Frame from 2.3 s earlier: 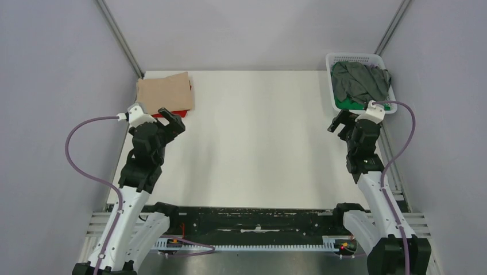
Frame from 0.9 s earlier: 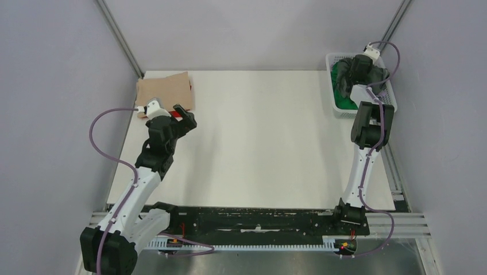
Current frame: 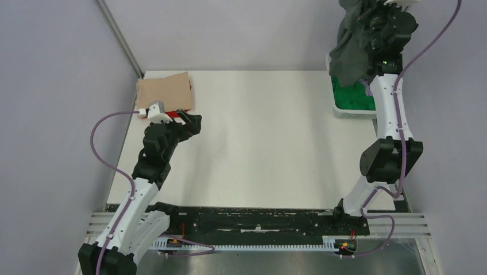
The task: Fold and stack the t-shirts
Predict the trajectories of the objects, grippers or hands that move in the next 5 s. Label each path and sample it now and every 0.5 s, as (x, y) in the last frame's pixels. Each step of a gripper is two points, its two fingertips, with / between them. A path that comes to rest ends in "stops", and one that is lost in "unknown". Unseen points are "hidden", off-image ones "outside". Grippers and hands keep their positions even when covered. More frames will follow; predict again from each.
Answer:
dark grey t-shirt: (353, 42) (272, 77) (243, 123) (246, 141) (246, 141) (246, 141) (247, 130) (244, 109) (249, 125) (260, 147) (266, 155)
robot's left gripper: (182, 122)/(200, 115) (188, 131)/(204, 124) (191, 145)/(207, 136) (196, 171)/(212, 160) (191, 143)/(207, 131) (199, 130)/(204, 127) (202, 118)/(202, 118) (169, 88)/(169, 88) (136, 86)/(136, 86) (184, 99)/(202, 89) (199, 109)/(216, 101)
robot's right gripper: outside (264, 33)/(265, 32) (294, 124)/(314, 128) (298, 130)/(318, 131) (275, 109)/(293, 108) (273, 113)/(282, 112) (283, 106)/(283, 106) (314, 73)/(315, 73) (346, 73)/(347, 73) (294, 89)/(303, 87) (282, 108)/(302, 104)

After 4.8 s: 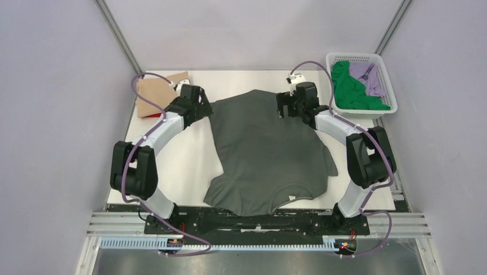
dark grey t-shirt: (266, 155) (266, 155) (267, 153) (274, 136) (274, 131) (274, 131) (274, 131) (274, 131) (274, 131) (273, 129) (269, 121)
robot's left gripper: (189, 119)/(208, 111) (221, 103)/(237, 96) (224, 122)/(239, 115) (227, 154)/(243, 148) (223, 152)/(240, 145) (197, 162)/(215, 153) (197, 170)/(207, 163) (209, 159)/(209, 159) (205, 162)/(205, 162) (204, 162)/(204, 162) (205, 143)/(205, 143)
robot's right gripper: (278, 110)/(298, 105) (290, 138)/(310, 137) (293, 148)/(313, 150) (275, 91)/(293, 92) (280, 84)/(298, 83) (306, 121)/(324, 125) (314, 136)/(334, 141) (310, 156)/(328, 159) (298, 186)/(310, 182) (305, 183)/(312, 182) (323, 157)/(323, 157)

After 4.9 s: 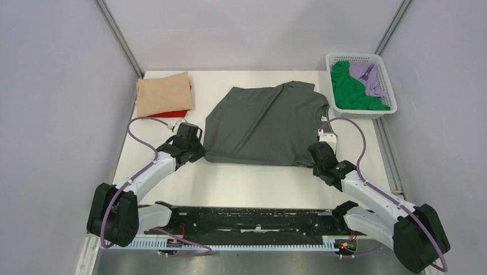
dark grey t-shirt: (271, 126) (259, 100) (274, 104) (267, 147) (258, 170) (258, 170) (258, 169) (259, 159) (265, 136) stops
robot's left gripper: (204, 152)/(204, 152) (195, 90)/(195, 90) (142, 67)/(142, 67) (157, 77)/(157, 77) (189, 123)/(202, 116) (194, 106)/(211, 96) (208, 133)/(225, 126) (212, 117)/(229, 109) (217, 101)/(233, 93) (208, 109)/(225, 100) (180, 169)/(199, 158)
robot's right gripper: (320, 167)/(320, 167) (347, 95)/(347, 95) (394, 58)/(394, 58) (370, 62)/(371, 62) (297, 105)/(303, 102) (290, 101)/(312, 97) (289, 138)/(309, 137) (290, 118)/(309, 119) (291, 91)/(309, 94) (299, 98)/(318, 101) (314, 127)/(335, 133)

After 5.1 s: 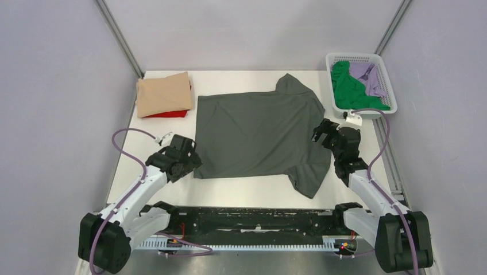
dark grey t-shirt: (265, 135) (265, 135) (265, 135) (265, 135) (265, 135) (264, 136) (262, 138) (260, 129) (260, 125) stops
robot's left gripper: (181, 174)/(198, 163) (190, 179)/(197, 173) (197, 172)/(197, 172) (197, 174)/(197, 174) (197, 174)/(197, 174) (195, 176)/(195, 176) (198, 175)/(198, 175) (196, 153)/(196, 153) (193, 142)/(193, 142) (184, 132)/(197, 118) (195, 136)/(209, 122)
robot's right gripper: (315, 128)/(335, 134) (314, 132)/(335, 138) (315, 139)/(335, 144) (296, 167)/(312, 163) (297, 189)/(308, 185) (304, 185)/(304, 185) (302, 182)/(302, 182) (298, 140)/(298, 140) (302, 123)/(302, 123) (288, 107)/(306, 97) (286, 122)/(306, 117)

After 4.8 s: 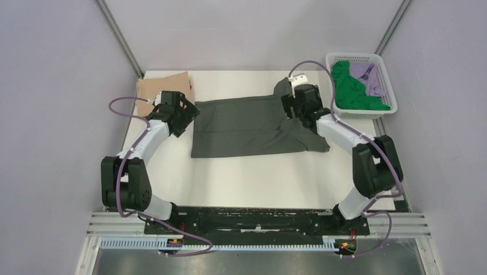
dark grey t-shirt: (260, 125) (260, 125) (260, 131) (259, 146) (261, 155) (264, 157) (264, 157) (264, 157) (264, 158) (264, 159) (264, 163)
robot's left gripper: (185, 129)/(198, 113) (201, 146)/(215, 133) (198, 149)/(212, 136) (194, 170)/(208, 157) (187, 175)/(202, 161) (186, 137)/(201, 124) (191, 129)/(201, 121) (197, 129)/(197, 129) (197, 132)/(197, 132) (197, 133)/(197, 133) (195, 141)/(195, 141)
robot's right gripper: (291, 109)/(312, 103) (290, 139)/(310, 138) (295, 140)/(313, 142) (297, 164)/(316, 165) (300, 171)/(320, 173) (292, 127)/(313, 129) (281, 97)/(301, 97) (278, 102)/(296, 101) (289, 107)/(292, 107) (294, 103)/(295, 103) (300, 122)/(301, 122)

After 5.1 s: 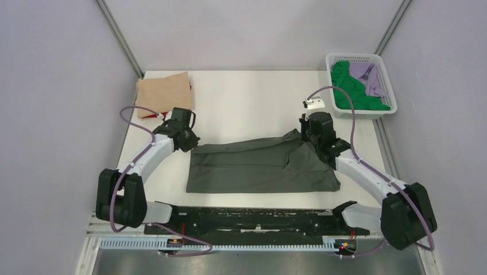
dark grey t-shirt: (264, 166) (263, 167) (263, 167) (262, 163) (259, 148) (257, 136) (254, 137) (253, 140) stops
robot's left gripper: (195, 144)/(195, 144) (190, 158)/(194, 155) (190, 153)/(206, 141) (206, 165)/(222, 154) (217, 171)/(233, 163) (242, 172)/(259, 166) (242, 176)/(259, 170) (240, 179)/(257, 174) (240, 179)/(258, 175) (239, 181)/(257, 177) (235, 183)/(253, 181)
robot's right gripper: (302, 127)/(303, 126) (299, 164)/(310, 162) (290, 166)/(310, 163) (295, 160)/(314, 164) (283, 115)/(301, 118) (243, 94)/(259, 91) (264, 87)/(283, 83) (265, 87)/(283, 82) (242, 97)/(258, 87) (264, 103)/(281, 96) (266, 95)/(284, 87)

